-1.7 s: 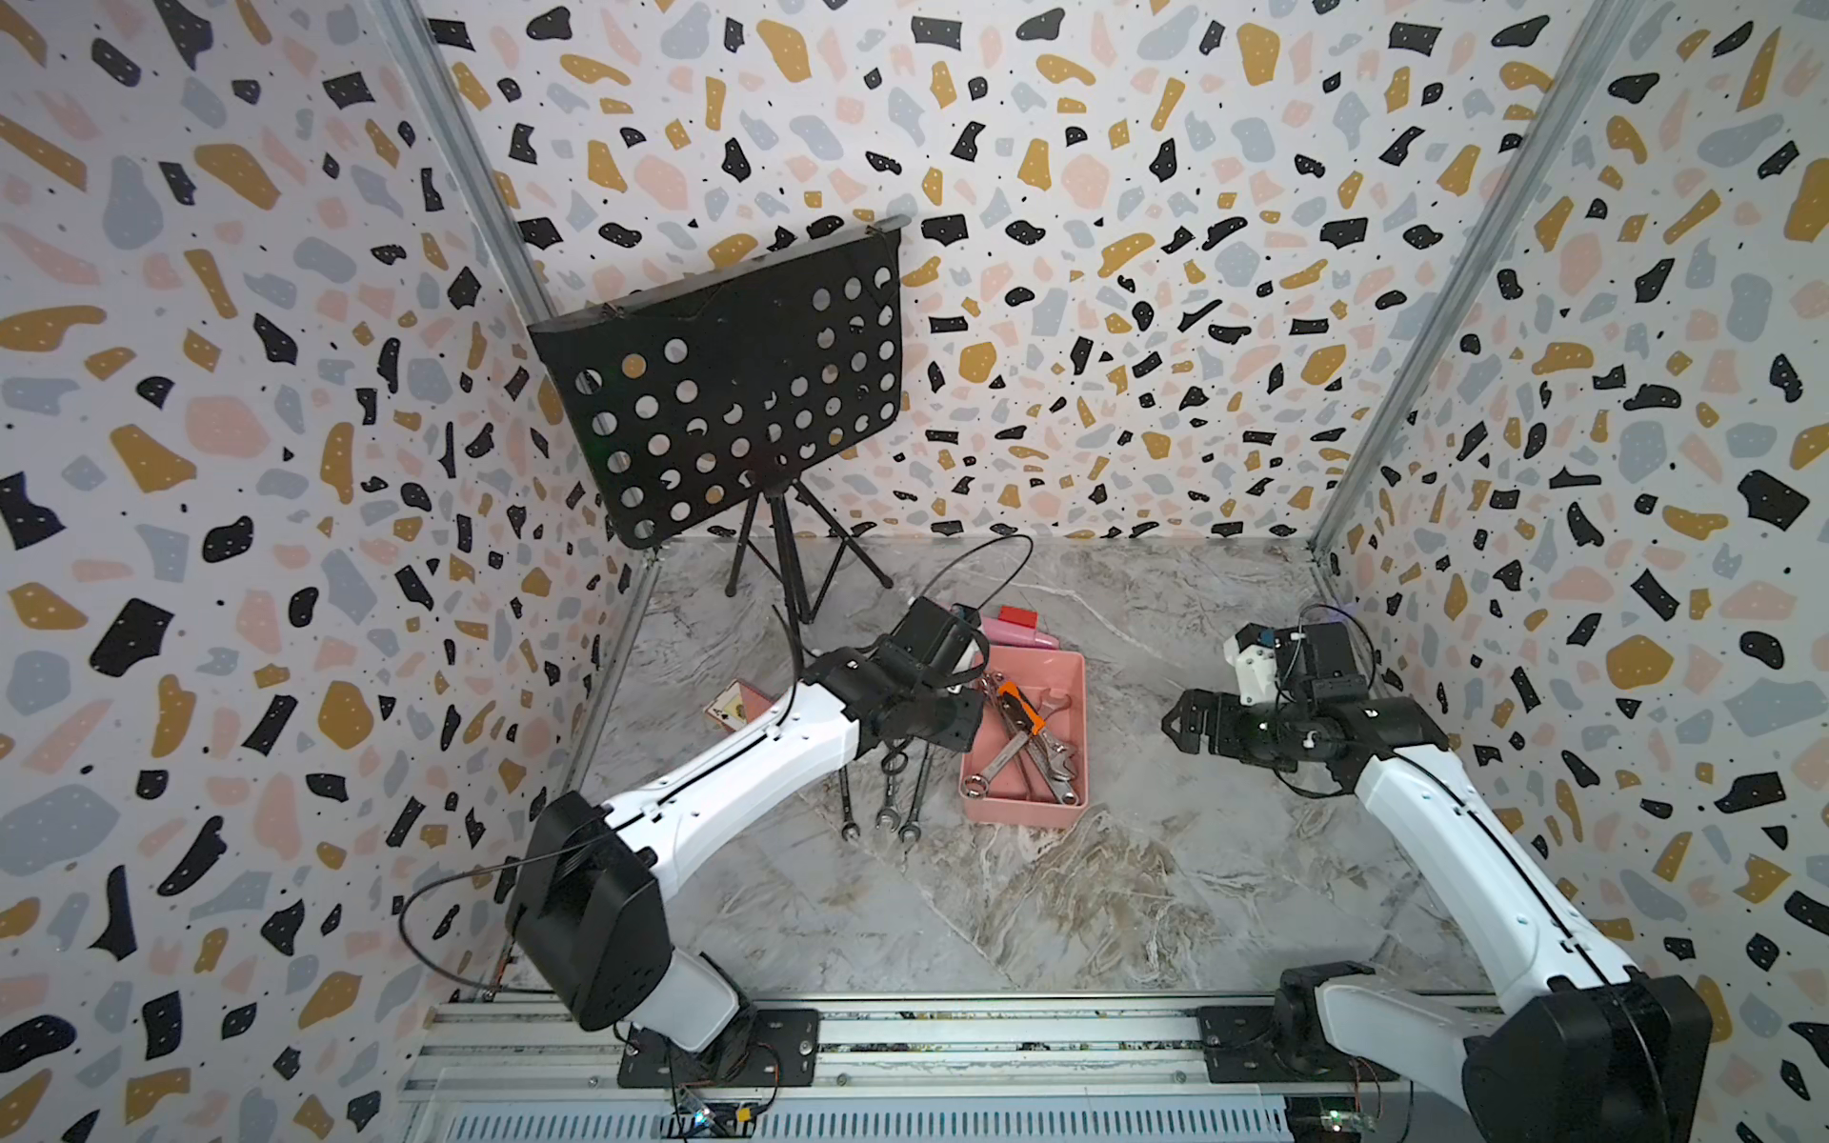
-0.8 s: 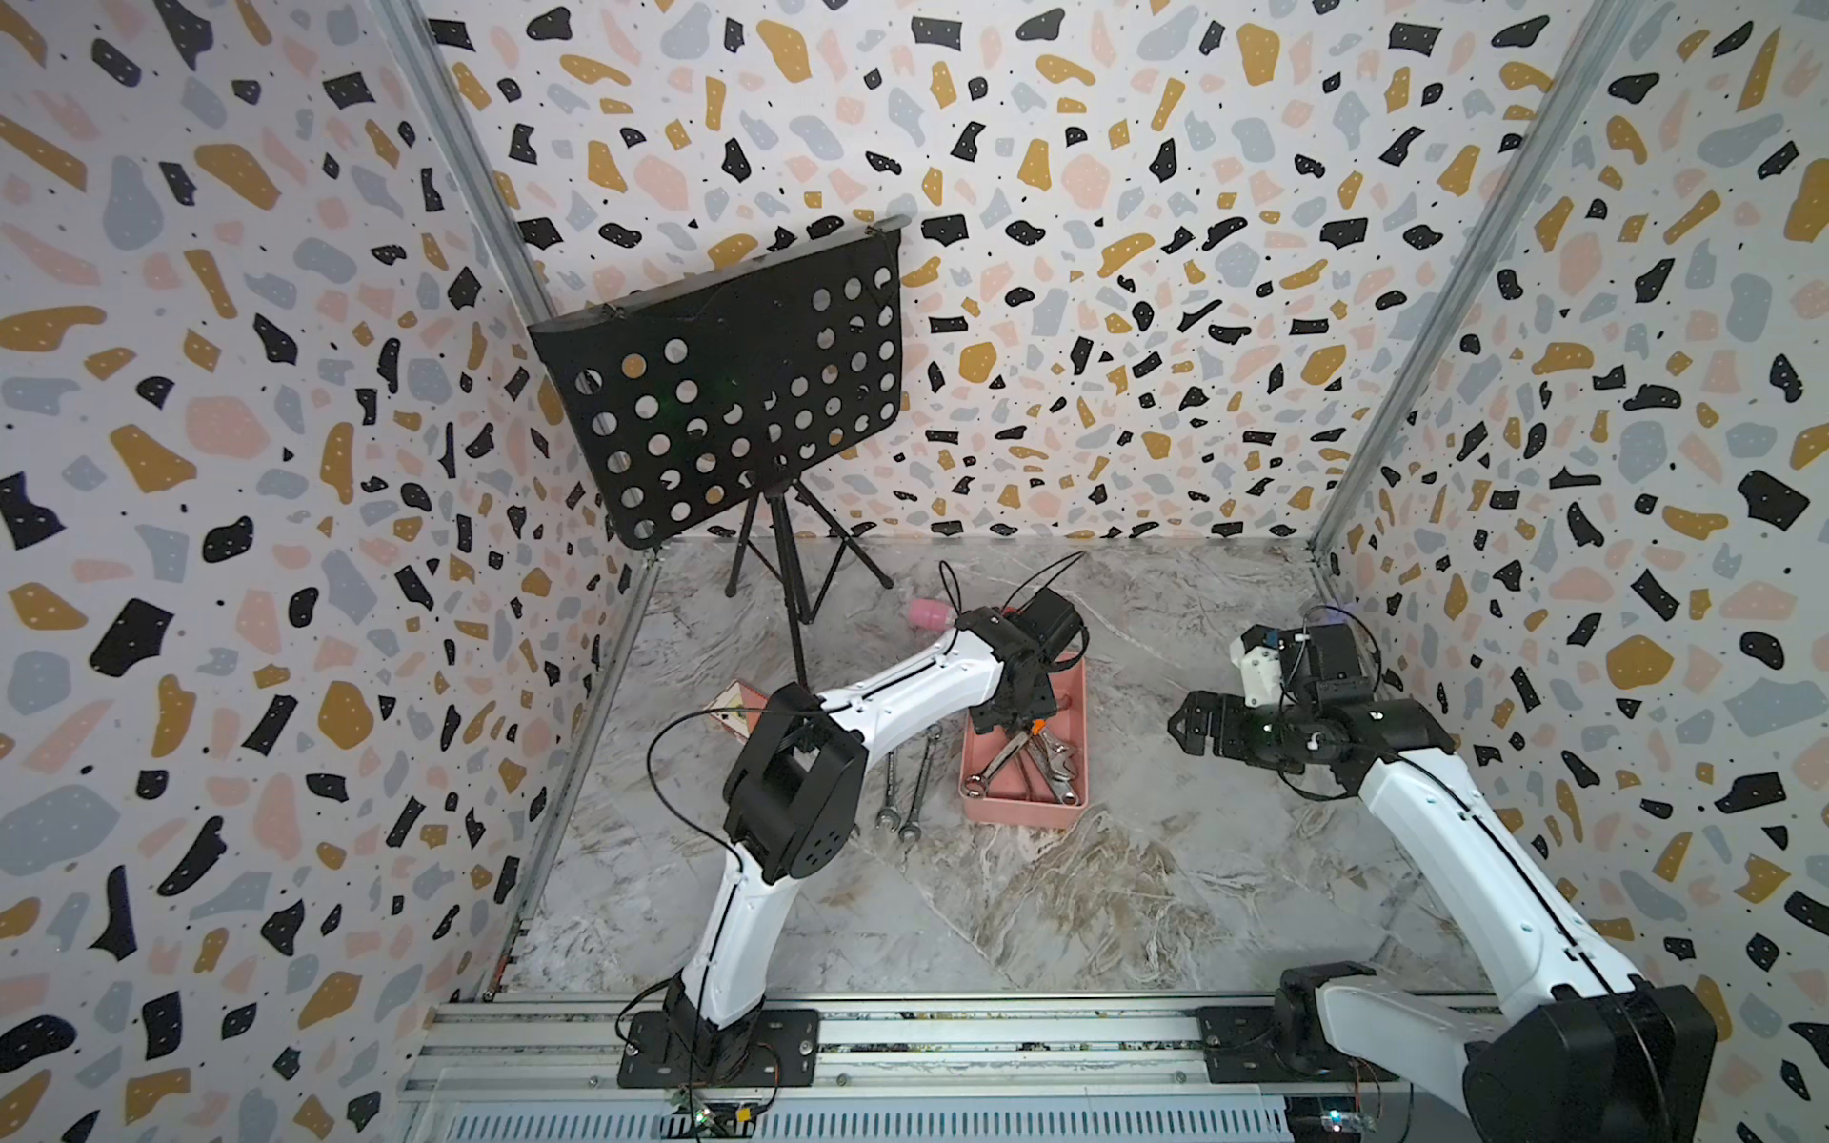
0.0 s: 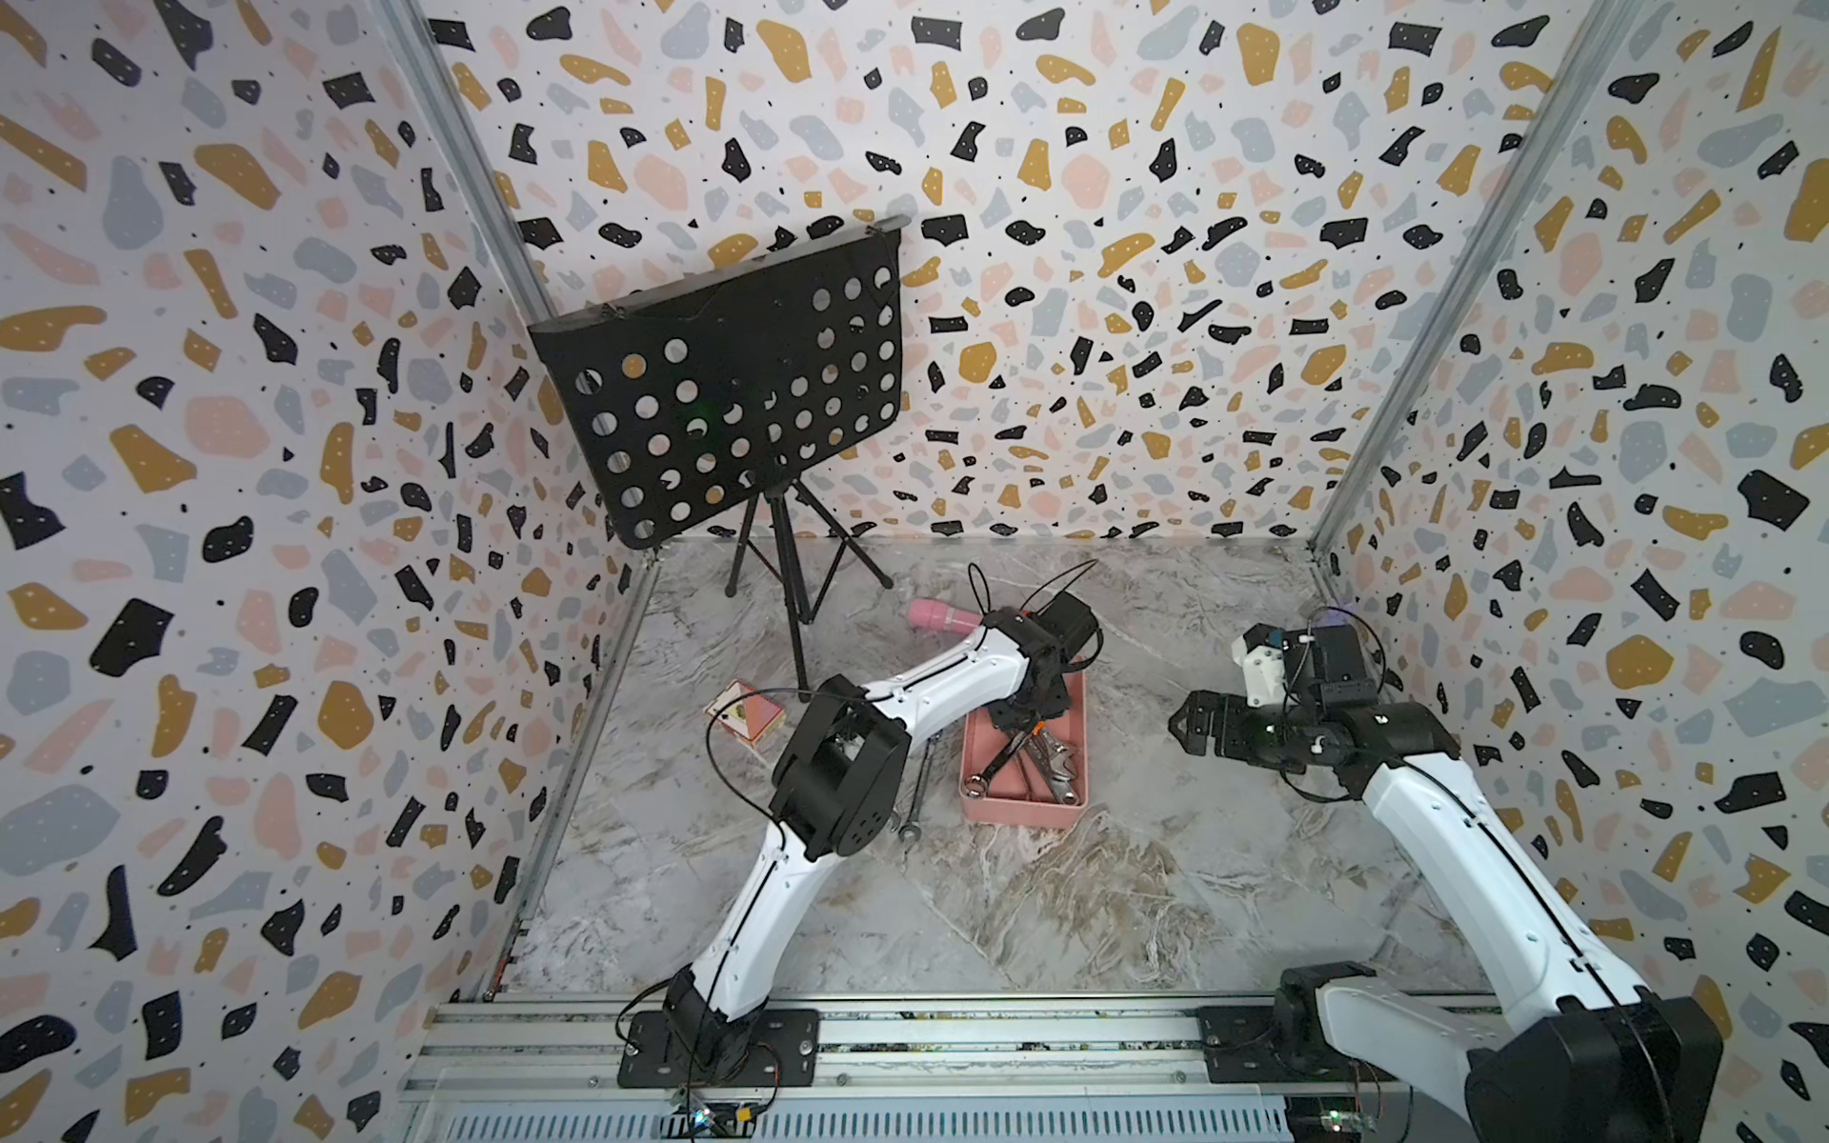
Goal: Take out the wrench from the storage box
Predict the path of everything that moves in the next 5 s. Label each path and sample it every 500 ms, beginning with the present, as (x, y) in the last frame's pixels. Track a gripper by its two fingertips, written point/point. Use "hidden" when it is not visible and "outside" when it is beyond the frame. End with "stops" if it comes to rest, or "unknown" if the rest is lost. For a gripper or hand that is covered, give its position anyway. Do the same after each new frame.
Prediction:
orange-handled adjustable wrench: (1034, 732) (1037, 733) (1039, 734) (1040, 734) (1040, 734) (1037, 734) (1028, 731) (976, 729) (832, 782) (801, 802) (800, 801)
robot's left gripper: (1015, 718)/(1043, 711) (1021, 718)/(1039, 713) (1024, 708)/(1040, 704) (1033, 696)/(1035, 696) (1026, 702)/(1049, 696) (1033, 714)/(1043, 711) (1029, 706)/(1039, 703) (979, 691)/(990, 690) (818, 761)/(830, 760) (808, 779)/(818, 778) (803, 780)/(818, 779)

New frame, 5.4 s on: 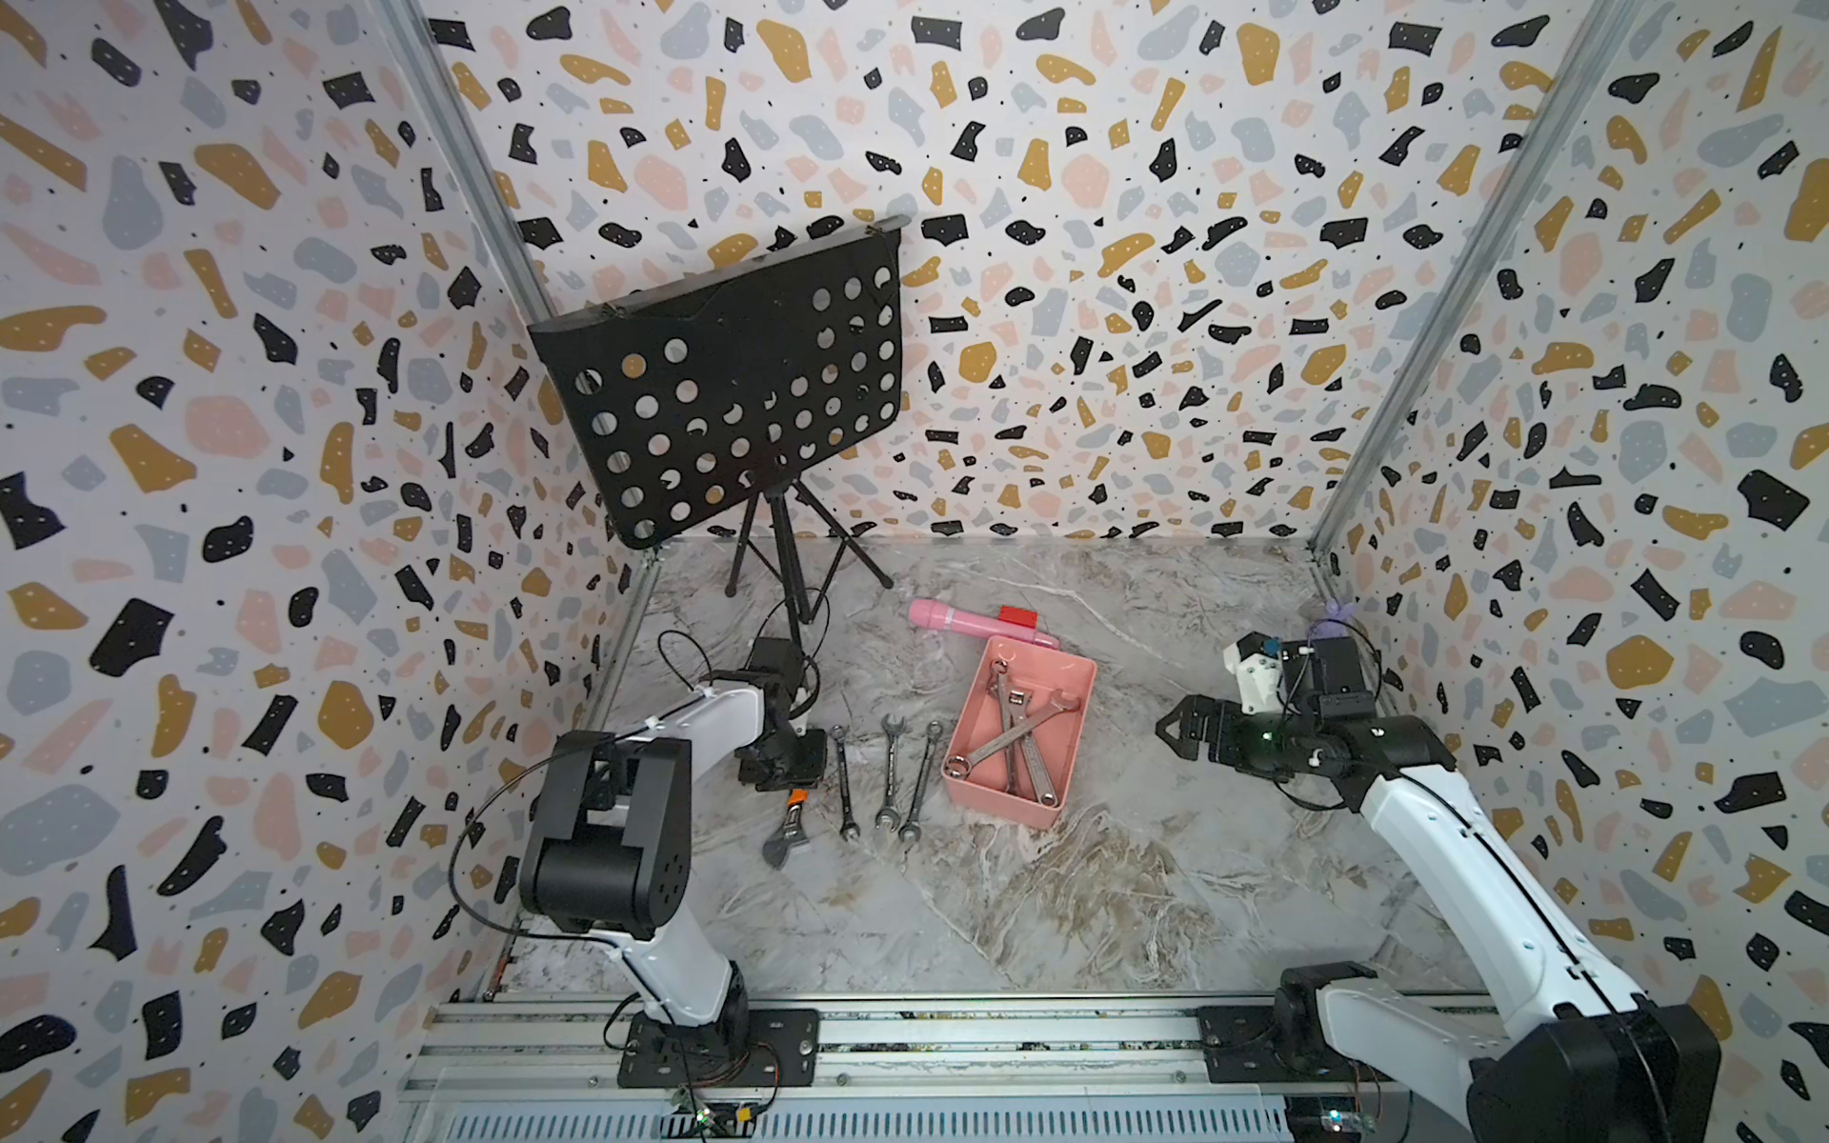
silver combination wrench: (1012, 734) (1012, 734) (1012, 734) (1012, 734) (1012, 734) (1012, 734) (1012, 733) (1018, 733) (1042, 730) (1103, 740) (1143, 758)
robot's left gripper: (792, 785)/(816, 783) (782, 758)/(821, 755) (840, 715)/(886, 710) (845, 713)/(909, 704) (840, 721)/(905, 712) (840, 728)/(904, 720) (840, 730)/(905, 723) (840, 733)/(905, 727) (844, 738)/(908, 731) (855, 729)/(918, 720) (856, 729)/(920, 720)
robot's right gripper: (1158, 728)/(1219, 745) (1157, 726)/(1219, 745) (1114, 711)/(1176, 731) (1018, 697)/(1077, 724) (999, 718)/(1041, 746) (993, 723)/(1019, 742) (981, 741)/(998, 756) (997, 743)/(1001, 746) (1020, 740)/(1025, 743) (1109, 705)/(1115, 706) (1130, 769)/(1135, 770)

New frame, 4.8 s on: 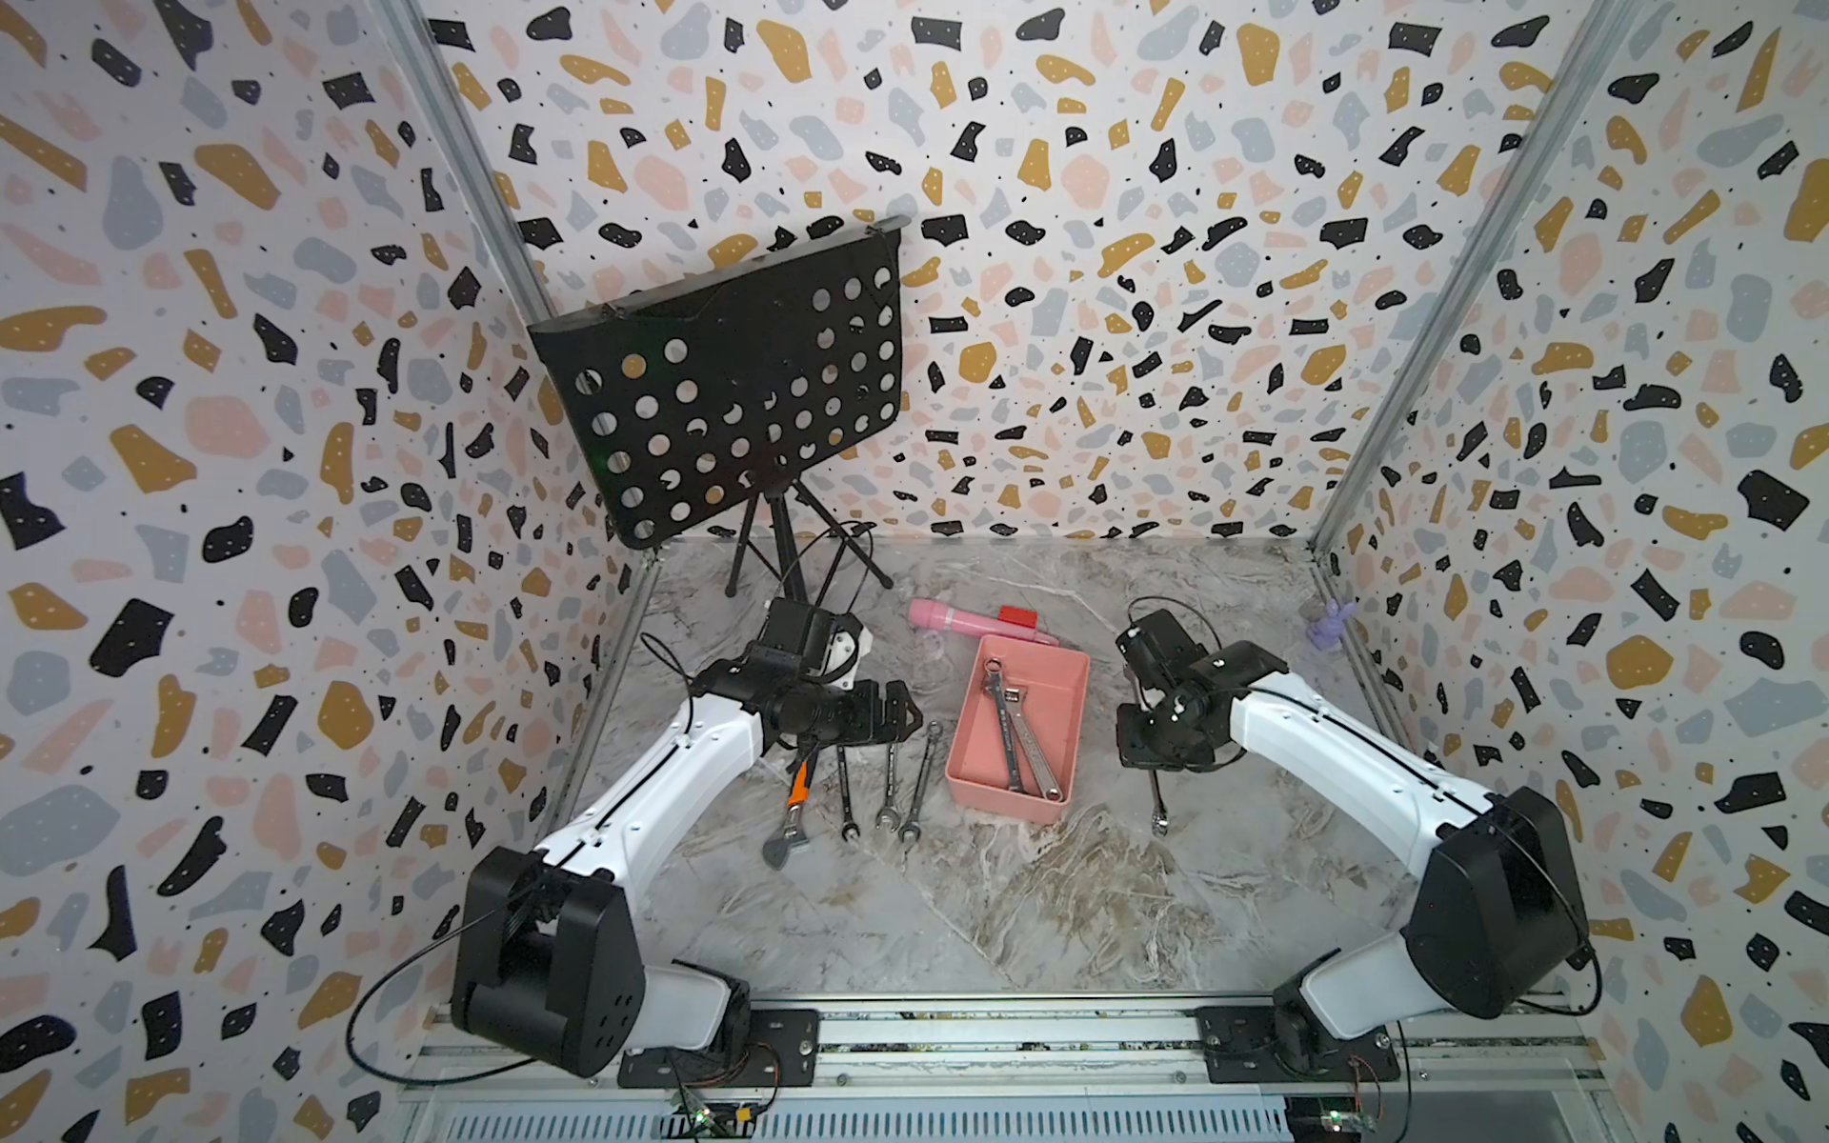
silver combination wrench: (1152, 757) (1133, 760) (1120, 746) stops
silver adjustable wrench: (1032, 740) (1032, 740) (1032, 740) (1032, 740) (1032, 740) (1032, 740) (1032, 740) (1036, 740) (1053, 727) (1095, 710) (1161, 722)
robot's left gripper: (856, 729)/(920, 720) (856, 730)/(920, 721) (854, 733)/(918, 725) (854, 736)/(918, 727) (853, 736)/(917, 729) (851, 729)/(916, 724) (851, 728)/(916, 723) (850, 735)/(914, 730) (858, 736)/(920, 727) (873, 726)/(933, 714) (900, 727)/(959, 715)
robot's right gripper: (1139, 755)/(1144, 755) (1118, 766)/(1123, 767) (1107, 754)/(1111, 755) (1105, 753)/(1115, 754) (1116, 754)/(1143, 758) (1077, 683)/(1111, 684) (1020, 740)/(1055, 733) (1013, 747)/(1037, 741) (1034, 743)/(1050, 739) (1067, 715)/(1085, 711) (1175, 717)/(1195, 715)

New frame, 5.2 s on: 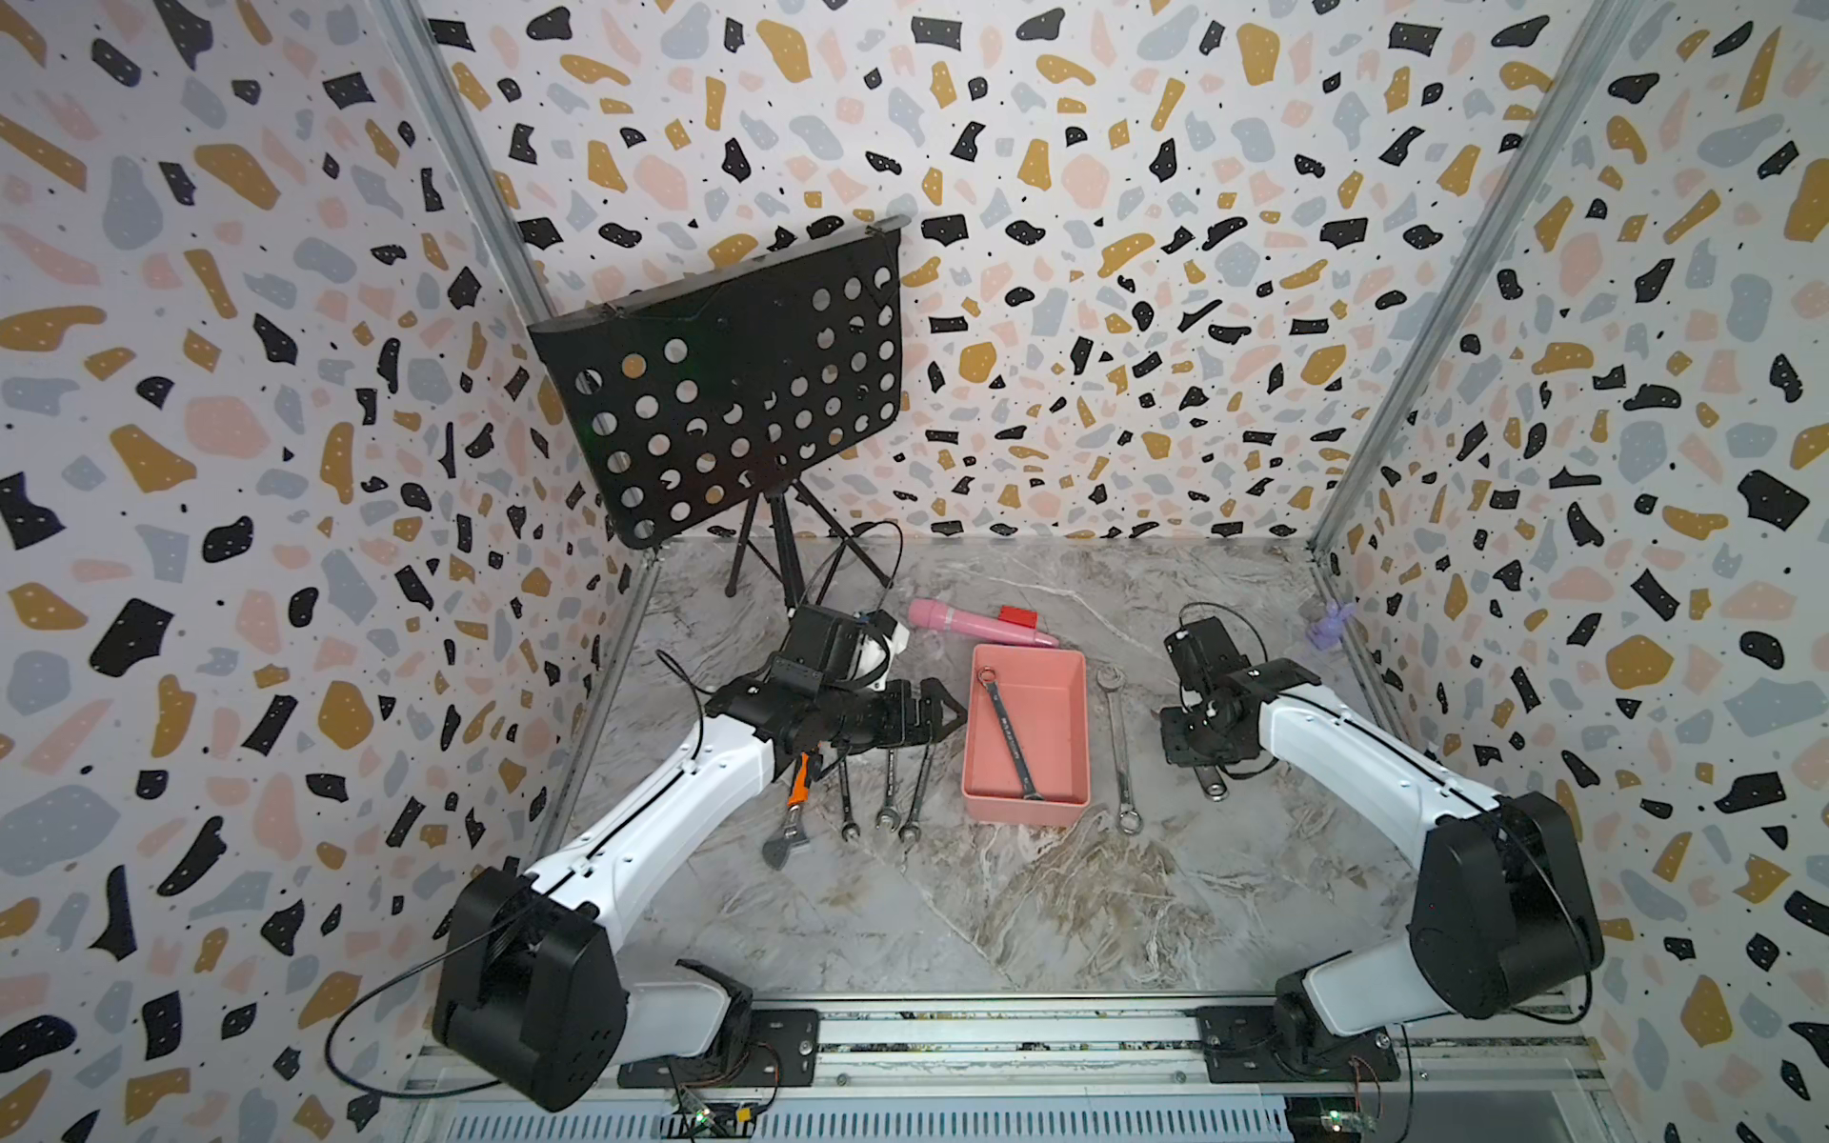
dark steel open-end wrench: (1009, 734) (1009, 734) (1009, 734) (1009, 734) (1009, 734) (1009, 734) (1009, 734) (1014, 732) (1067, 718) (1148, 722) (1203, 763)
robot's right gripper: (1183, 747)/(1202, 746) (1163, 744)/(1181, 744) (1160, 757)/(1177, 757) (1154, 759)/(1184, 759) (1094, 677)/(1129, 676) (1007, 738)/(1044, 728) (993, 735)/(1018, 728) (999, 734)/(1010, 732) (1035, 681)/(1047, 679) (1179, 718)/(1183, 718) (1211, 745)/(1214, 745)

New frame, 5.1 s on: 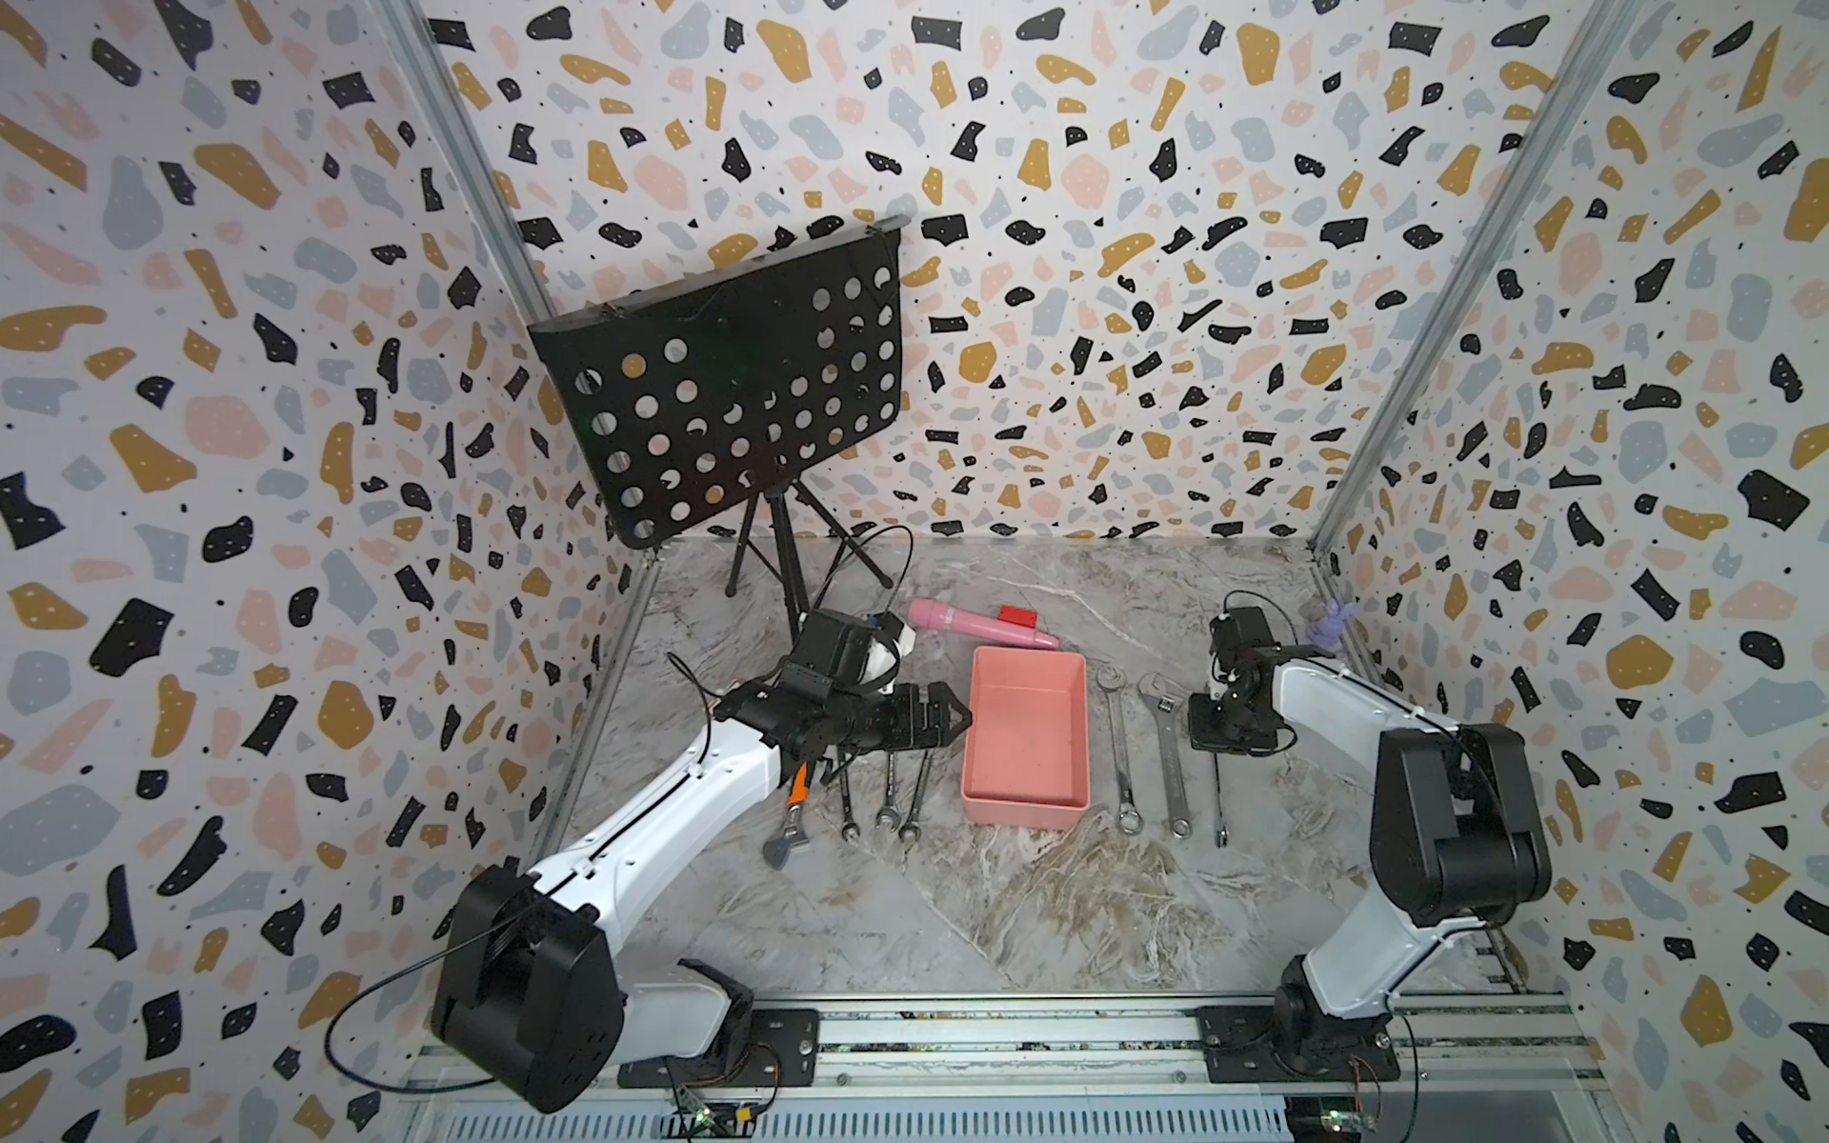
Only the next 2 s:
robot's left gripper: (909, 728)/(970, 719) (908, 727)/(969, 719) (909, 731)/(970, 722) (838, 700)/(902, 693) (720, 716)/(792, 709)
robot's right gripper: (1210, 742)/(1214, 743) (1203, 727)/(1215, 729) (1199, 725)/(1226, 728) (1215, 655)/(1273, 661) (1238, 711)/(1313, 718)

